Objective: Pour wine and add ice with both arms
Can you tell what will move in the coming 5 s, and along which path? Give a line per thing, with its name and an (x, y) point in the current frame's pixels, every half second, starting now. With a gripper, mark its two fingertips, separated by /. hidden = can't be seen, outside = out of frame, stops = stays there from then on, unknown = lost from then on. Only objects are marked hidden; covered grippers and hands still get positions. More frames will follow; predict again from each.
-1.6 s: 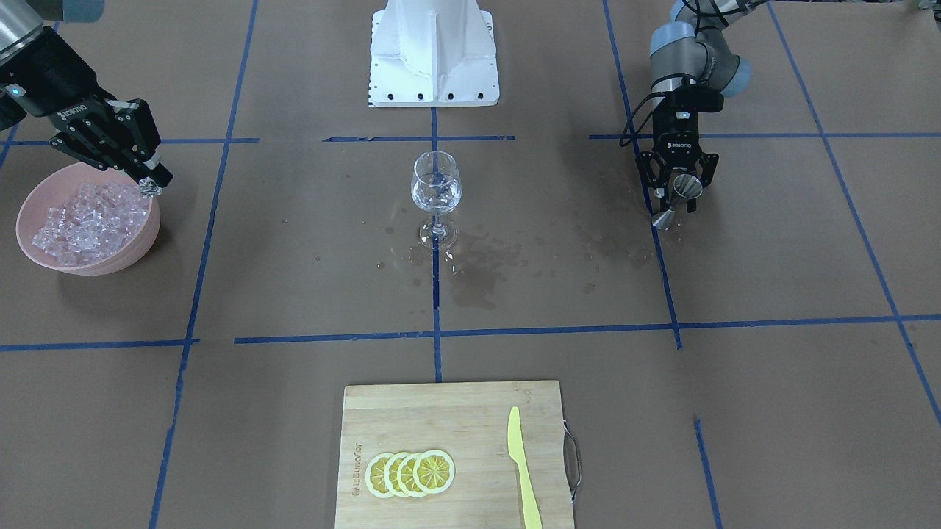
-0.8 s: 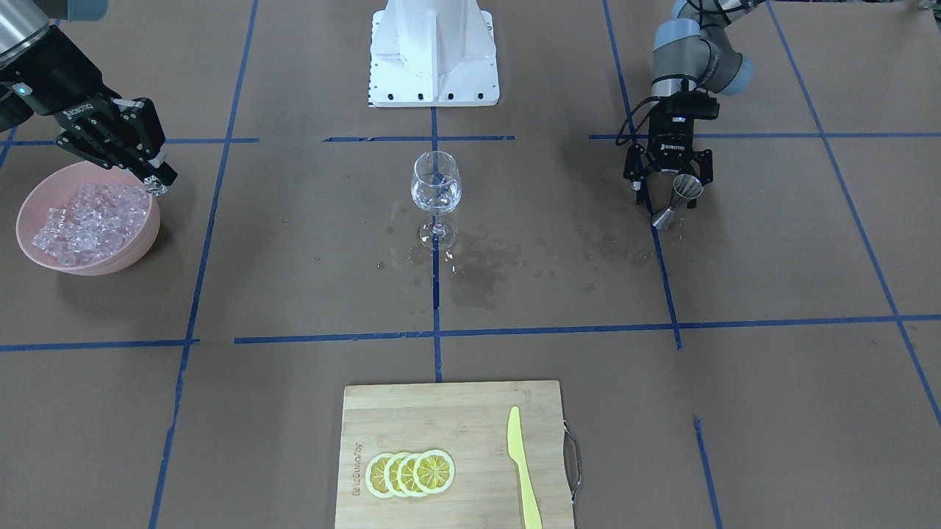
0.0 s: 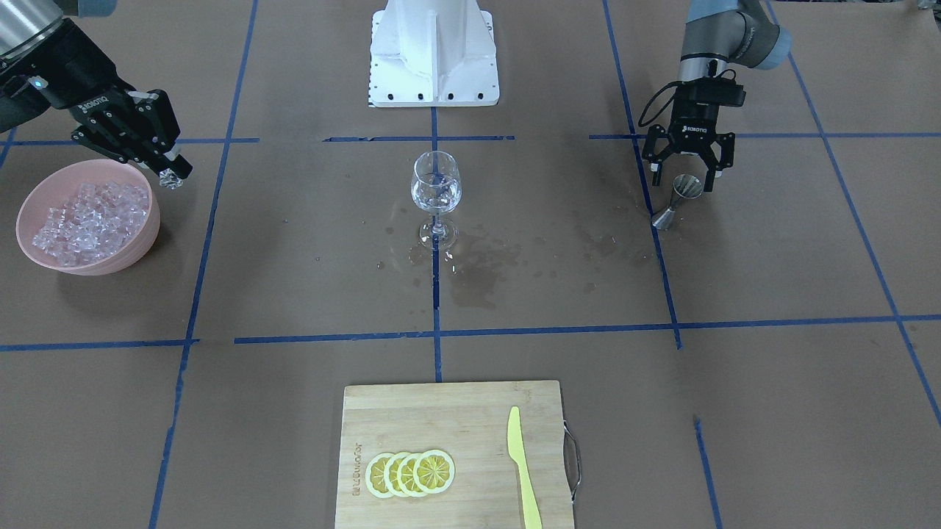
clear ice cube: (171, 179) (196, 169) (221, 160) (251, 151) (301, 149) (350, 148) (386, 152) (412, 160) (430, 169) (433, 180) (435, 191)
robot's left gripper: (705, 193)/(657, 187) (695, 186)/(649, 178) (698, 165)/(652, 155) (695, 142)/(649, 132) (688, 124)/(642, 115) (696, 106)/(647, 98) (713, 96)/(662, 85) (741, 88)/(686, 76) (771, 85)/(713, 71) (787, 83)/(727, 70) (794, 82)/(732, 69)
robot's right gripper: (188, 178)/(177, 181) (213, 167)/(202, 171) (239, 157)/(228, 162) (262, 148)/(251, 154) (308, 136)/(297, 142) (366, 138)/(354, 143) (401, 151)/(388, 156) (427, 157)/(415, 162) (440, 161)/(428, 165) (446, 159)/(432, 163) (460, 150)/(420, 163)

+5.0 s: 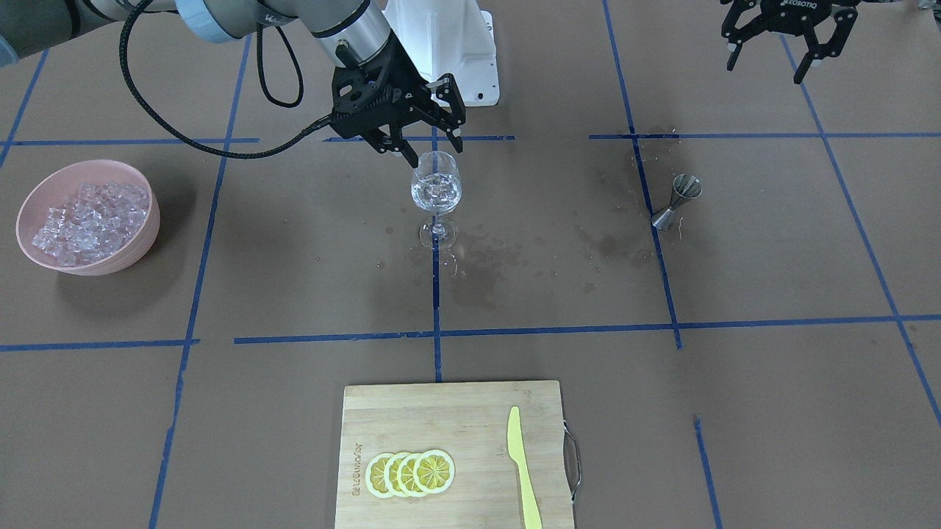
robot's left gripper: (794, 82)/(732, 70) (826, 88)/(756, 75) (881, 115)/(801, 104) outside/(900, 152) outside outside outside outside outside outside outside
robot's right gripper: (459, 150)/(420, 164) (462, 132)/(408, 149) (393, 143)/(327, 155) (237, 207)/(162, 215) (61, 254)/outside outside outside outside outside stops

